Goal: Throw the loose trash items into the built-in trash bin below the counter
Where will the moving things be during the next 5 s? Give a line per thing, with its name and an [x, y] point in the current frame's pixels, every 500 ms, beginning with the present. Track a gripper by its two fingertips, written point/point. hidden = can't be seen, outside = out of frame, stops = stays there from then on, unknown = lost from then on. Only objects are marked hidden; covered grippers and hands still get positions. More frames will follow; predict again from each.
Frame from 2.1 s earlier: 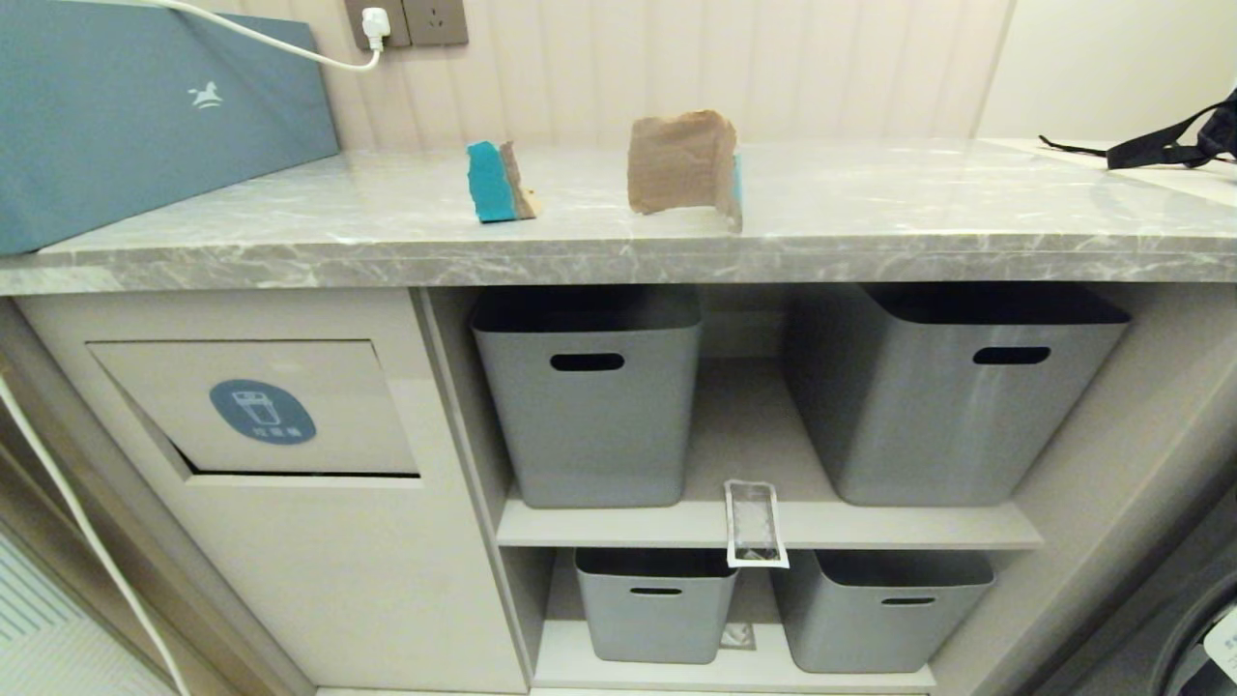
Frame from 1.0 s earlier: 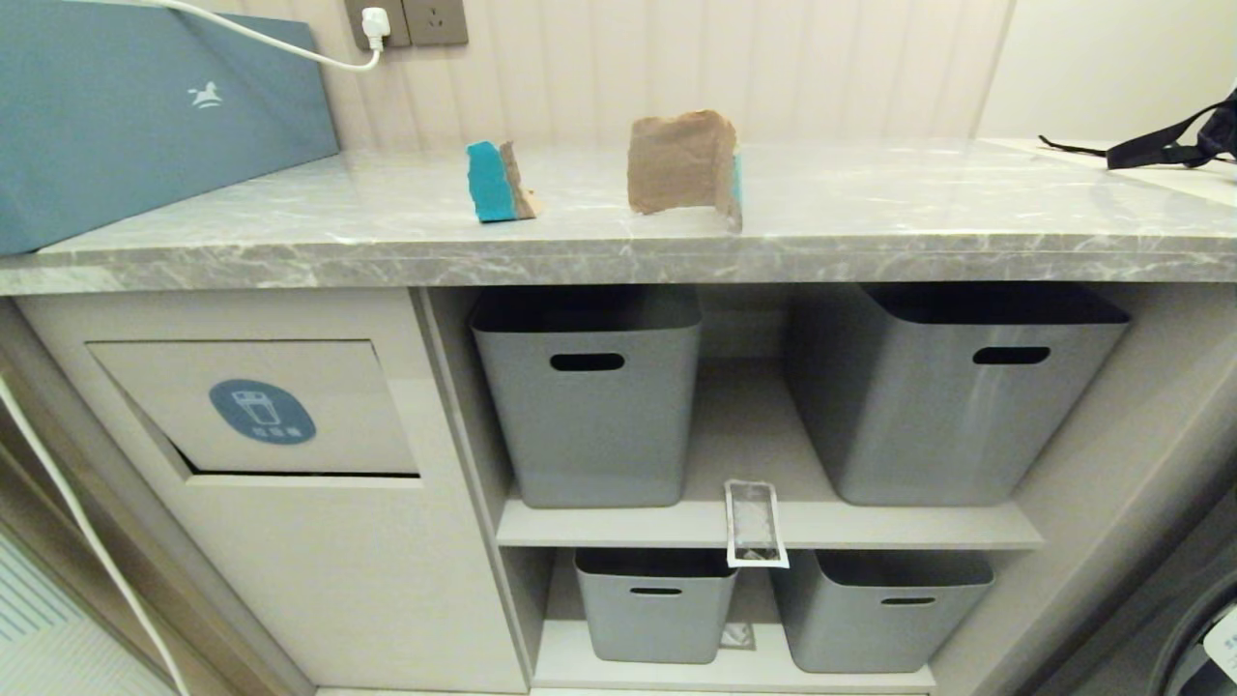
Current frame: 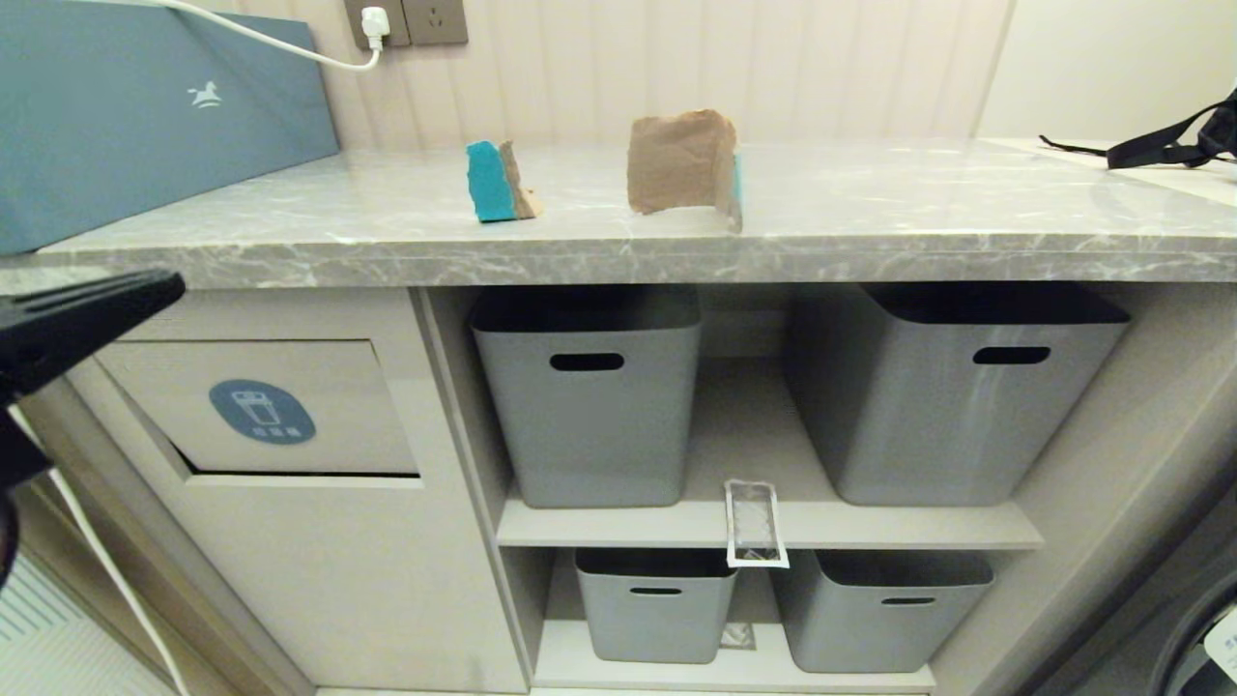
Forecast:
small teal cardboard scrap: [501, 182] [501, 182] [501, 182] [501, 182] [501, 182] [501, 182] [501, 182] [501, 182] [496, 180] [475, 176] [433, 178]
robot's left gripper: [185, 273]/[188, 275] [218, 164]/[221, 166] [270, 149]/[273, 151] [351, 180]/[353, 182] [370, 194]/[372, 195] [353, 175]/[408, 207] [383, 158]/[461, 202] [437, 149]/[518, 192] [481, 161]/[537, 192] [493, 167]/[495, 169] [444, 172]/[447, 173]

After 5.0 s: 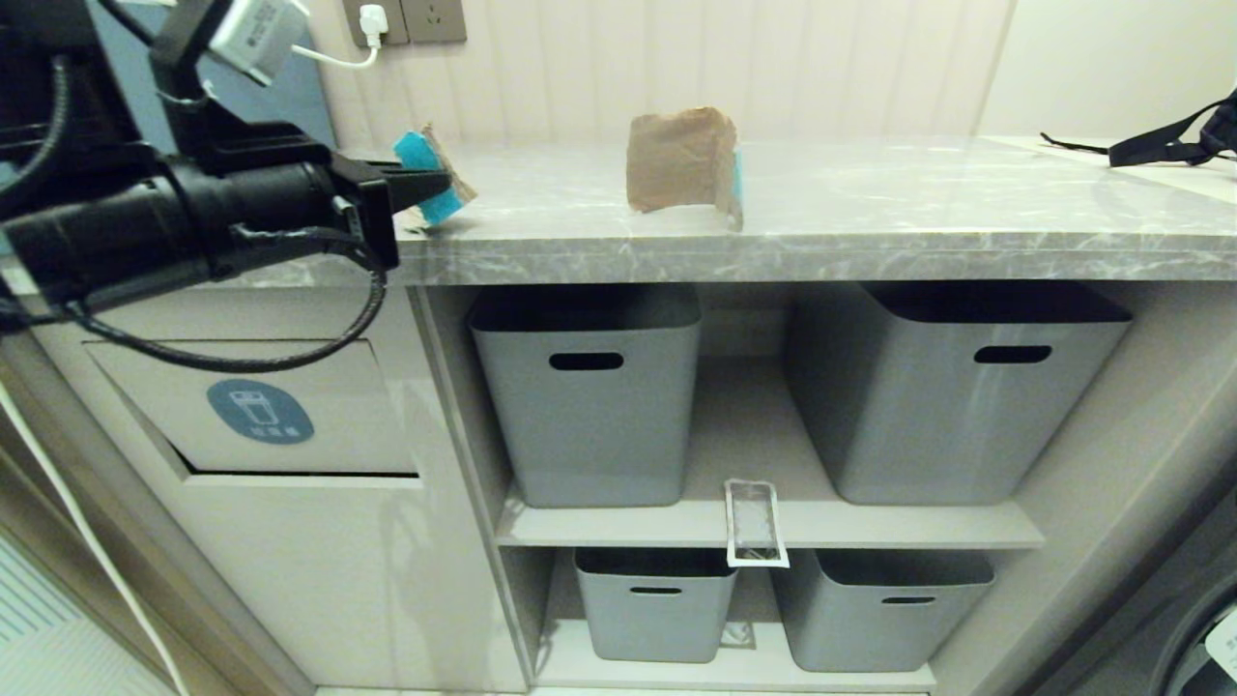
small teal cardboard scrap: [433, 178] [172, 236] [69, 414] [112, 512] [179, 491] [228, 447] [258, 426] [280, 415] [301, 405] [321, 405] [340, 408]
trash bin flap with blue logo: [257, 406] [257, 406] [257, 406] [257, 406] [257, 406] [257, 406] [261, 400] [268, 391] [275, 381] [278, 372] [280, 363]
robot's left gripper: [444, 172]/[447, 173] [199, 219]/[202, 220] [78, 414]/[82, 415] [127, 489]/[131, 489] [187, 469]/[189, 467] [218, 417]/[219, 415] [238, 424]/[238, 422] [272, 424]/[272, 422] [289, 399]/[289, 398] [307, 388]/[307, 386] [319, 395]/[318, 381]

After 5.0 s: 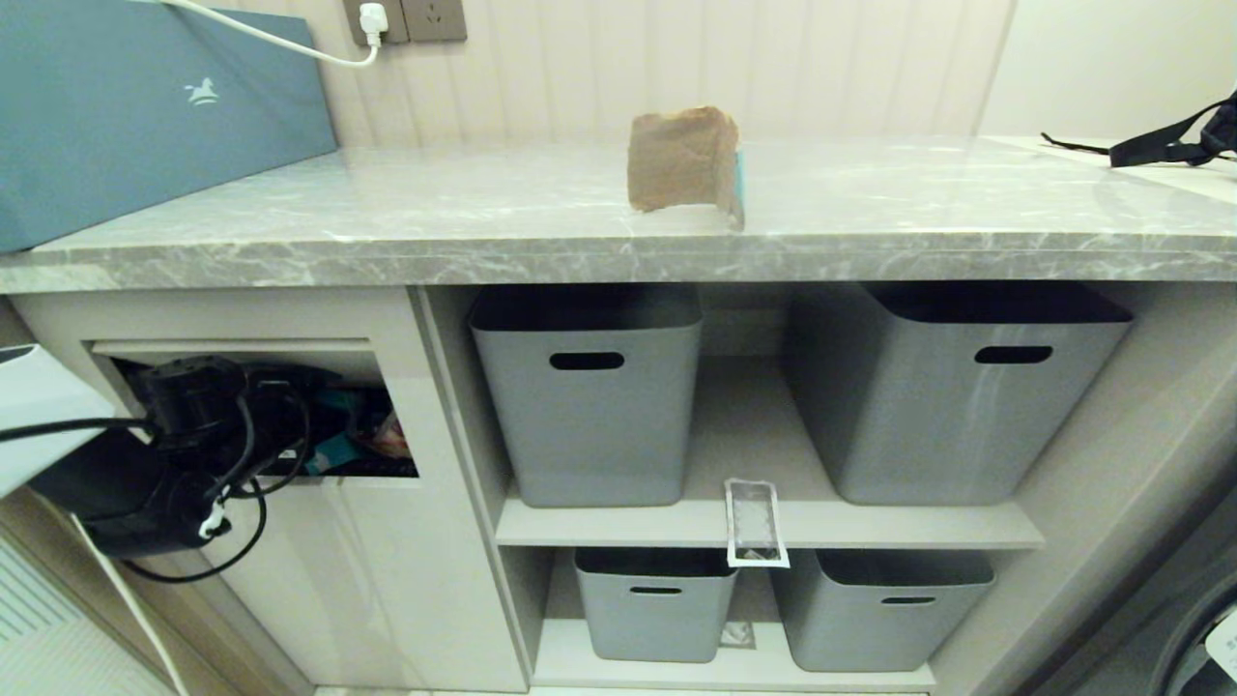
small teal cardboard scrap: [340, 408] [352, 452] [352, 452] hidden hidden hidden hidden hidden hidden hidden hidden
trash bin flap with blue logo: [280, 363] [280, 364] [276, 379] [270, 388] [263, 397] [257, 406] stops
robot's left gripper: [319, 395]/[318, 381] [314, 420]/[310, 370] [293, 449]/[290, 380] [232, 454]/[233, 417] [167, 484]/[168, 482] [213, 481]/[216, 482] [213, 128]/[216, 131] outside [499, 100]/[501, 101] [472, 5]/[475, 6] [522, 56]/[525, 57]

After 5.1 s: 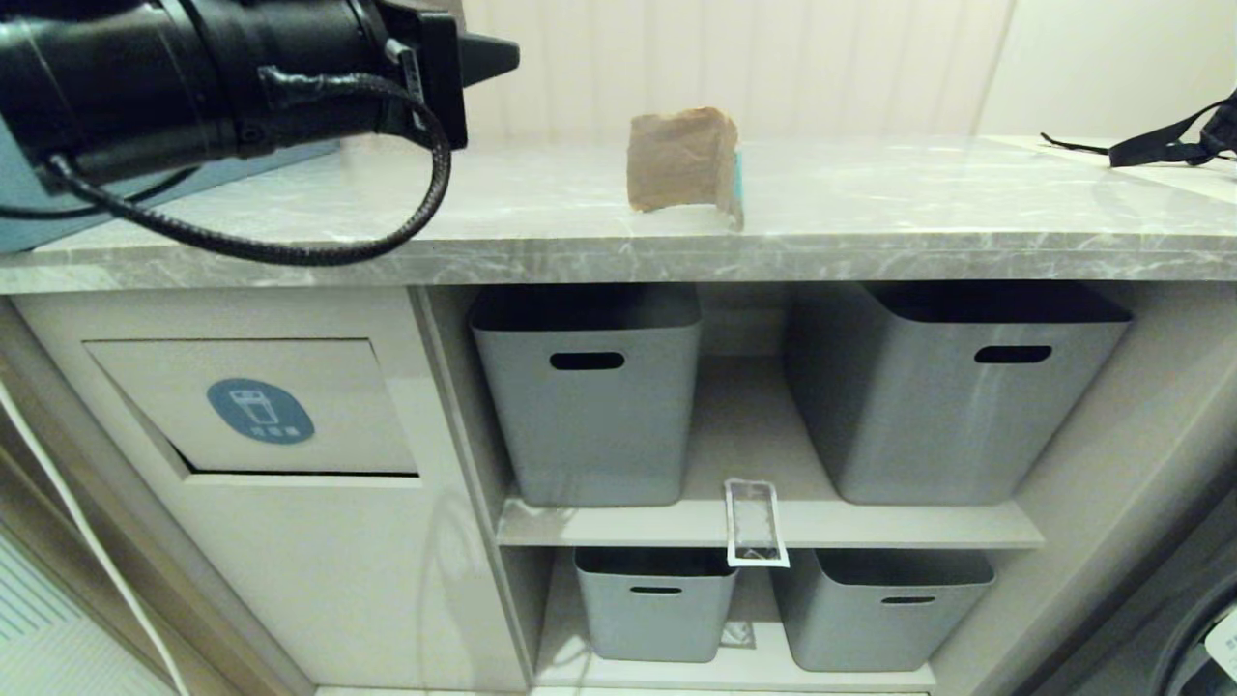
large brown cardboard scrap: [684, 164] [684, 164] [684, 164] [684, 164] [684, 164] [684, 164] [687, 161] [676, 136] [536, 91] [188, 72] [15, 286]
robot's left gripper: [521, 44]/[524, 45] [562, 77]/[565, 78] [578, 108]/[580, 109] [560, 108]/[616, 131] [578, 119]/[659, 154] [610, 139]/[696, 178] [643, 148]/[686, 168] [657, 141]/[660, 142] [541, 102]/[544, 102] [177, 77]/[181, 77] outside

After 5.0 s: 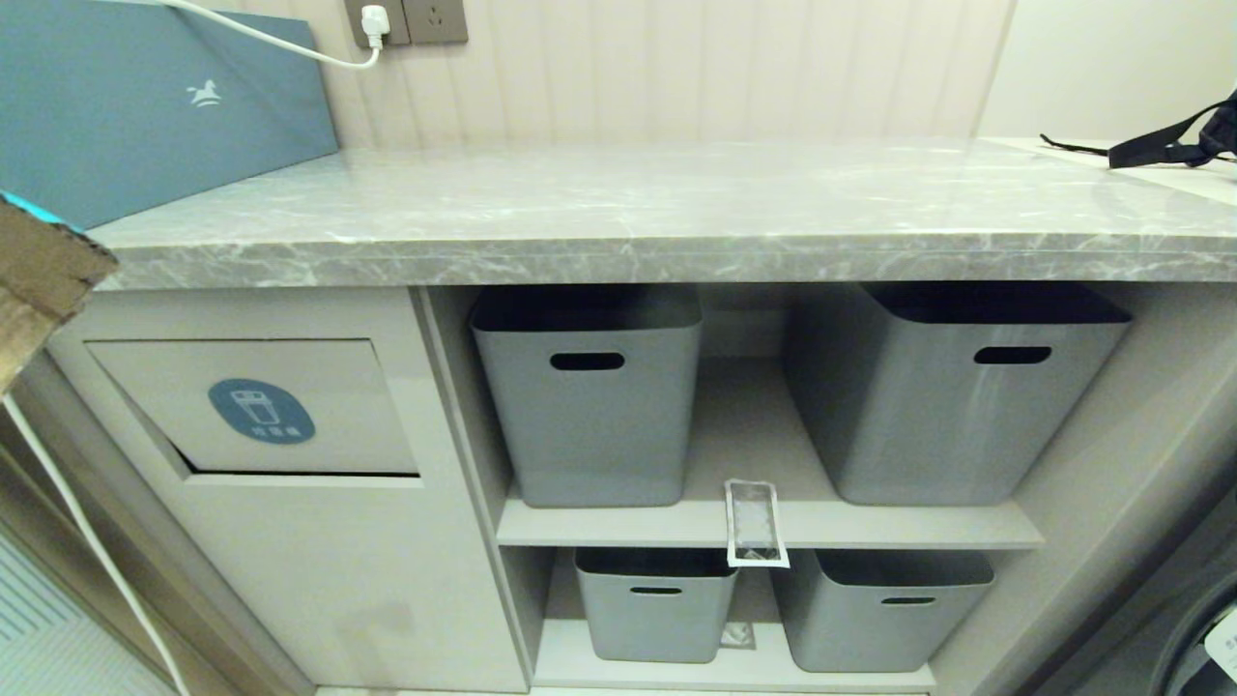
large brown cardboard scrap: [15, 286] [105, 376] [195, 466] [231, 428] [259, 418] [275, 441] [285, 437] [294, 431] [303, 425] stops
trash bin flap with blue logo: [257, 406] [257, 406] [257, 406] [261, 400] [271, 389] [269, 394] [271, 389] [274, 384] stops
robot's left gripper: outside [57, 485]/[58, 482] [170, 527]/[171, 524] [222, 435]/[222, 433] [257, 426]/[257, 425] [271, 449]/[271, 447] [288, 431]/[289, 429] [290, 446]/[303, 409] [277, 457]/[303, 399] [265, 480]/[307, 419] [264, 469]/[307, 408]

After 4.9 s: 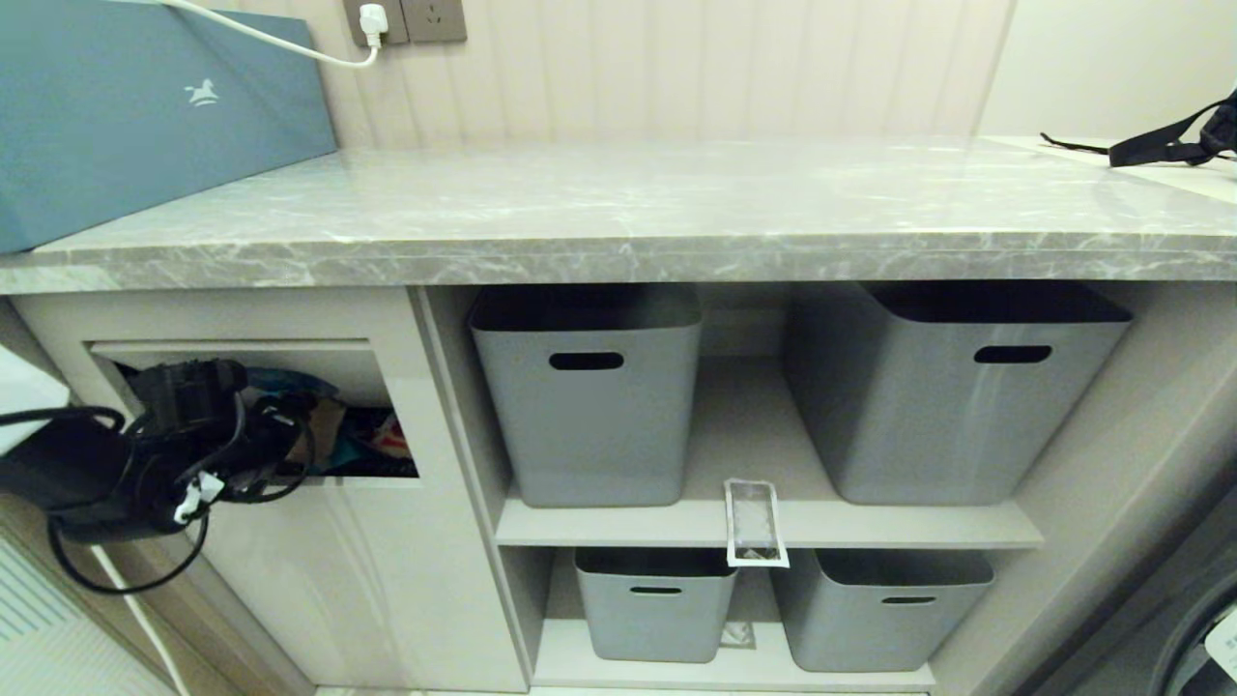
large brown cardboard scrap: [313, 427] [315, 425] [338, 423] [338, 423] hidden hidden hidden hidden hidden hidden hidden
trash bin flap with blue logo: [276, 379] [280, 373] hidden [277, 359] [266, 396] [261, 402] stops
robot's left gripper: [267, 468]/[309, 406] [255, 467]/[299, 407] [244, 456]/[291, 397] [225, 468]/[282, 404] [203, 486]/[267, 412] [134, 547]/[216, 458] [40, 569]/[168, 492] [59, 493]/[133, 468] [105, 492]/[109, 491] [99, 546]/[103, 547] [97, 673]/[101, 675]

